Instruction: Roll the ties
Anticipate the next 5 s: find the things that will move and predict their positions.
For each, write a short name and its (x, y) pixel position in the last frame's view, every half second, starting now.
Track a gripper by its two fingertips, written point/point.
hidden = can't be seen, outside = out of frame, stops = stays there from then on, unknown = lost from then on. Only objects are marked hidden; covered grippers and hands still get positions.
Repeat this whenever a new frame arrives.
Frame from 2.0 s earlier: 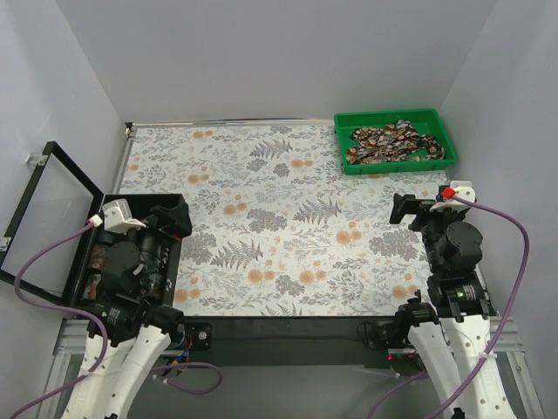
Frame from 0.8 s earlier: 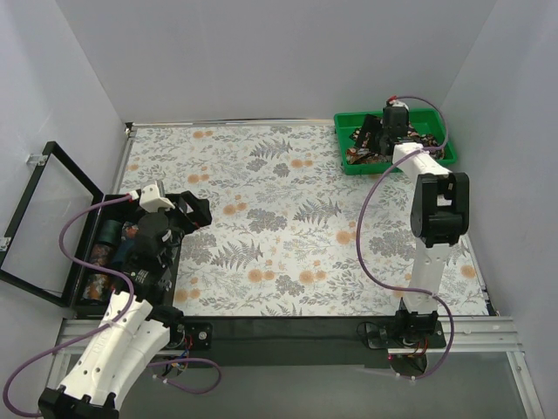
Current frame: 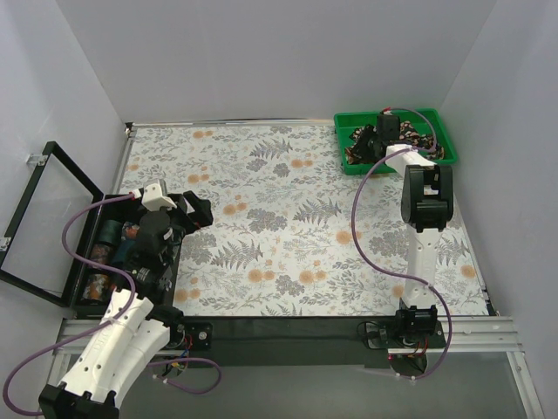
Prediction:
brown and gold patterned tie: (391, 147) (388, 146) (377, 141) (334, 169) (289, 200) (286, 210) (289, 211) (292, 212) (295, 216) (299, 226) (303, 235)
robot's left gripper: (177, 209)/(208, 200) (177, 209)/(208, 200) (176, 208)/(207, 199) (177, 207)/(208, 199) (180, 208)/(211, 201) (209, 212)/(237, 205) (241, 219)/(271, 216) (249, 221)/(280, 220) (244, 219)/(265, 217) (233, 221)/(237, 220) (237, 218)/(240, 218)
robot's right gripper: (352, 151)/(361, 156) (353, 147)/(355, 148) (352, 119)/(354, 120) (287, 188)/(288, 188) (245, 223)/(259, 216) (308, 182)/(319, 179) (311, 196)/(319, 194) (310, 202)/(317, 201) (311, 216)/(319, 215) (308, 243)/(319, 243) (369, 216)/(389, 222)

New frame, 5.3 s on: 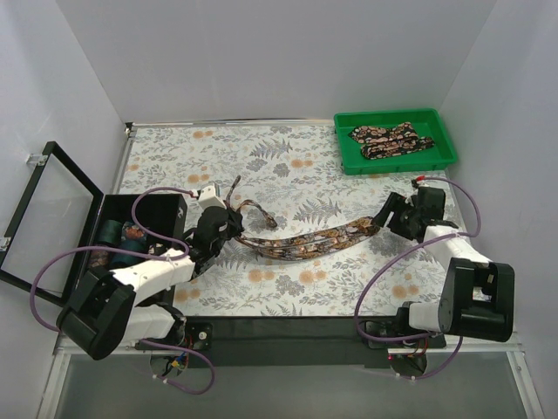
brown and gold patterned tie: (305, 241) (303, 239) (301, 213) (297, 202) (294, 207) (294, 208) (295, 208) (298, 209) (300, 209) (294, 209) (290, 209)
robot's left gripper: (238, 215)/(241, 214) (236, 214)/(239, 213) (236, 170)/(239, 169) (225, 206)/(234, 195) (234, 179)/(258, 172) (250, 180)/(272, 191) (246, 170)/(266, 182) (246, 166)/(260, 171) (244, 172)/(247, 172) (214, 171)/(219, 169) (204, 181)/(215, 173)
robot's right gripper: (374, 220)/(391, 228) (371, 225)/(379, 229) (387, 211)/(389, 212) (395, 224)/(396, 225) (401, 229)/(403, 230) (401, 234)/(403, 235) stops

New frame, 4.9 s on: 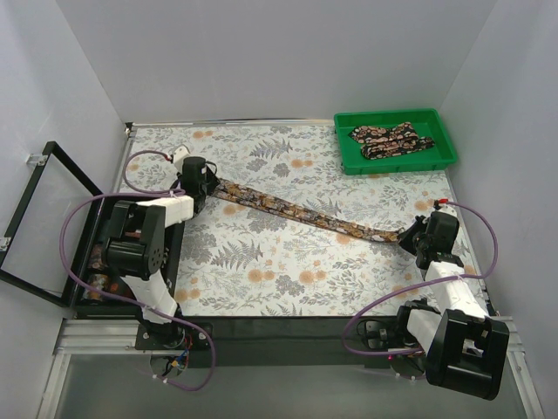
brown and gold patterned tie: (289, 209) (293, 209) (295, 210) (298, 211) stops
robot's left gripper: (204, 182)/(213, 176) (205, 177)/(219, 166) (210, 192)/(233, 180) (206, 197)/(230, 188) (206, 203)/(231, 196) (206, 205)/(231, 198) (209, 206)/(233, 199) (210, 206)/(234, 200) (211, 208)/(235, 202) (217, 200)/(239, 193) (242, 193)/(251, 190)
robot's right gripper: (401, 236)/(402, 237) (409, 239)/(419, 247) (398, 224)/(411, 230) (397, 238)/(405, 242) (364, 211)/(387, 210) (349, 238)/(367, 225) (355, 238)/(369, 223) (355, 237)/(365, 225) (355, 236)/(361, 227) (341, 216)/(358, 205) (366, 208)/(390, 208)

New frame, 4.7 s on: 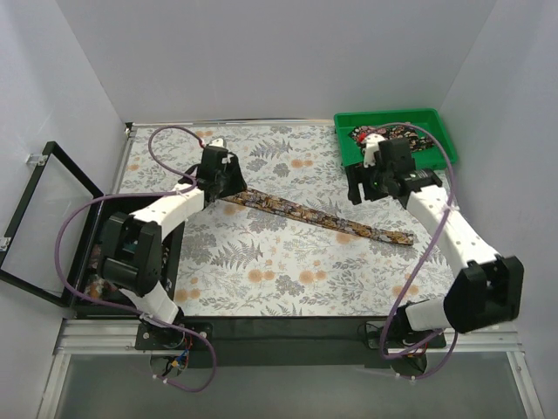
brown and gold patterned tie: (301, 212) (301, 212) (295, 209) (264, 197) (256, 195) stops
robot's left gripper: (233, 189)/(245, 185) (244, 197)/(252, 195) (242, 198)/(248, 196) (207, 180)/(215, 177) (218, 170)/(234, 164) (276, 194)/(293, 197) (298, 208)/(313, 215) (305, 212)/(319, 221) (315, 213)/(327, 222) stops
robot's right gripper: (350, 197)/(371, 190) (371, 210)/(396, 212) (375, 207)/(400, 210) (371, 213)/(394, 218) (357, 227)/(370, 231) (356, 224)/(366, 227) (361, 225)/(368, 228) (365, 228)/(370, 231) (363, 222)/(372, 226) (354, 225)/(365, 230) (356, 226)/(361, 228)

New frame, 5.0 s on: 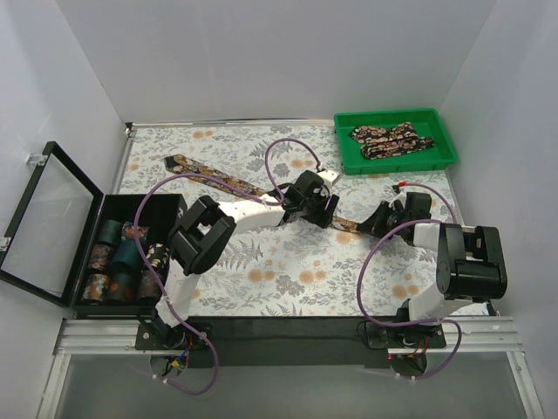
robot's left gripper: (317, 213)/(332, 221) (324, 216)/(331, 218) (328, 219)/(333, 221) (330, 218)/(335, 219) (330, 219)/(335, 221) stops
robot's right gripper: (357, 227)/(359, 228) (358, 227)/(359, 228) (358, 228)/(359, 228) (357, 229)/(358, 230) (358, 231)/(359, 231) (359, 233)/(360, 234) (360, 233)/(361, 233) (362, 232)/(363, 233) (360, 229)/(362, 231) (346, 217)/(349, 219) (333, 212)/(338, 215)

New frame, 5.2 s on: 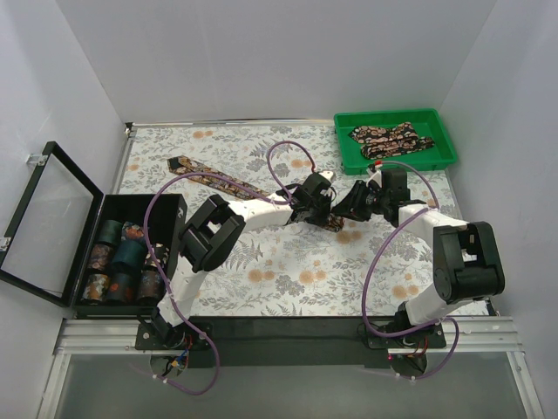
robot's left gripper: (328, 222)/(331, 223) (320, 218)/(327, 219) (312, 215)/(322, 216) (308, 220)/(319, 219) (305, 219)/(317, 216) (311, 221)/(321, 218) (310, 224)/(320, 221) (313, 225)/(318, 223) (314, 223)/(317, 222) (313, 220)/(316, 220) (315, 216)/(318, 216)
robot's right gripper: (331, 209)/(336, 213) (329, 212)/(335, 216) (327, 208)/(331, 212) (323, 211)/(326, 213) (321, 216)/(322, 217) (320, 215)/(322, 217) (320, 215)/(322, 217) (319, 215)/(321, 217) (320, 211)/(325, 215) (327, 214)/(339, 214) (328, 224)/(340, 212)

